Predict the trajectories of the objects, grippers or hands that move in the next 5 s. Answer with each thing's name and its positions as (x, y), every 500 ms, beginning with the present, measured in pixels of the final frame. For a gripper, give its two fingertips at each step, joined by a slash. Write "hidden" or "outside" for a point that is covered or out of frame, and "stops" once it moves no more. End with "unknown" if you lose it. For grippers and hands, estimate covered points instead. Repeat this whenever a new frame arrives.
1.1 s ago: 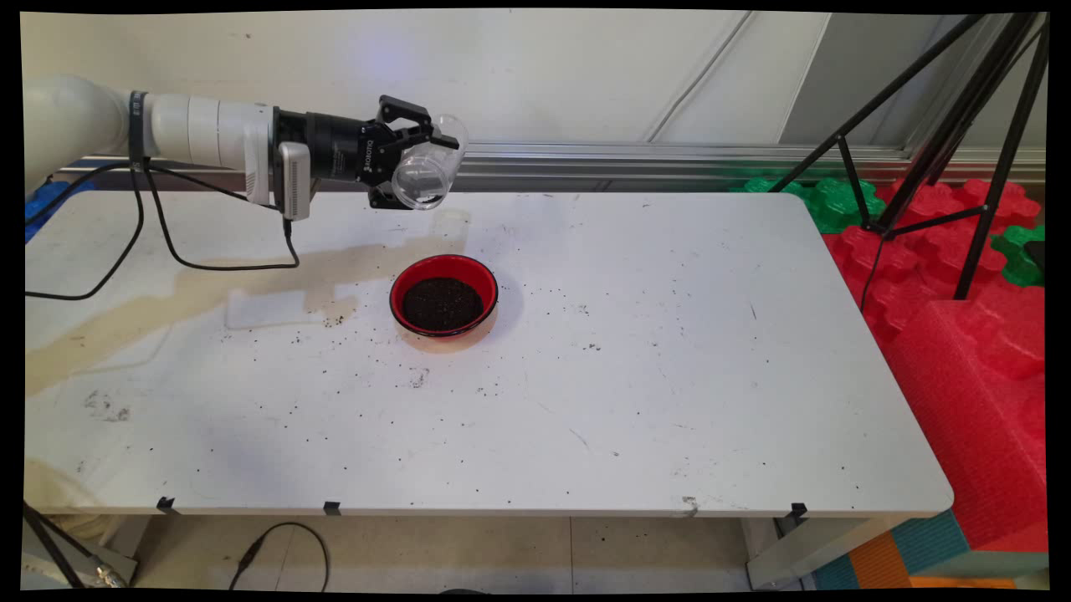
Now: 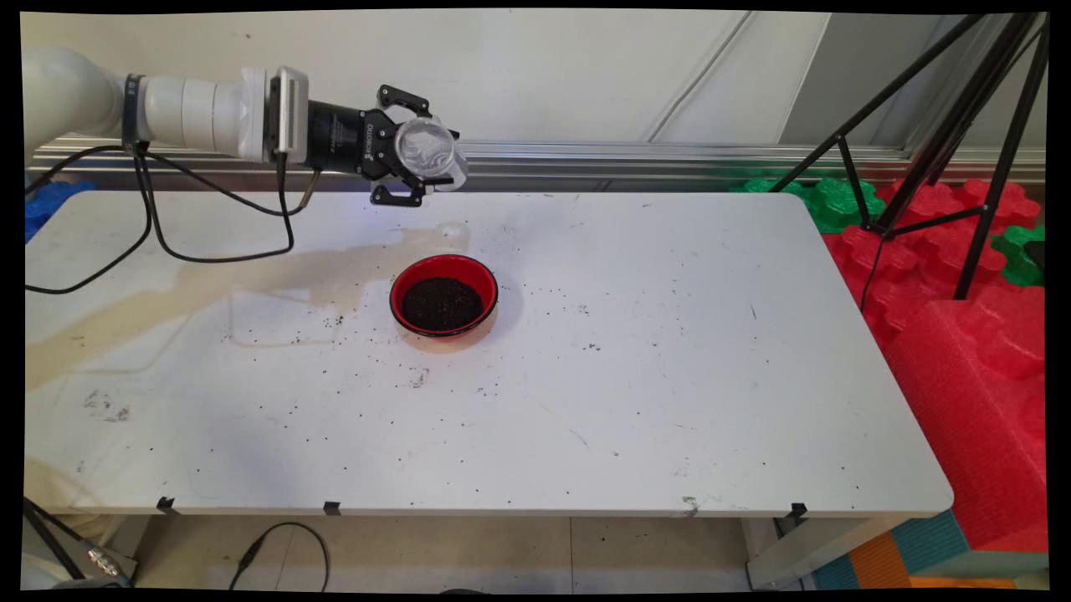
clear plastic jar: (432, 154) (436, 142) (442, 135) (449, 137) (457, 155) (461, 206) (461, 258) (459, 301) (458, 333) (459, 360) (462, 368)
robot gripper: (452, 181)/(452, 134) (458, 165)/(449, 121) (464, 155)/(455, 116) (473, 155)/(467, 121) (481, 172)/(477, 140) (483, 224)/(483, 189) (481, 278)/(485, 243) (478, 324)/(483, 286) (476, 355)/(483, 317) (475, 380)/(484, 344) (477, 393)/(486, 352)

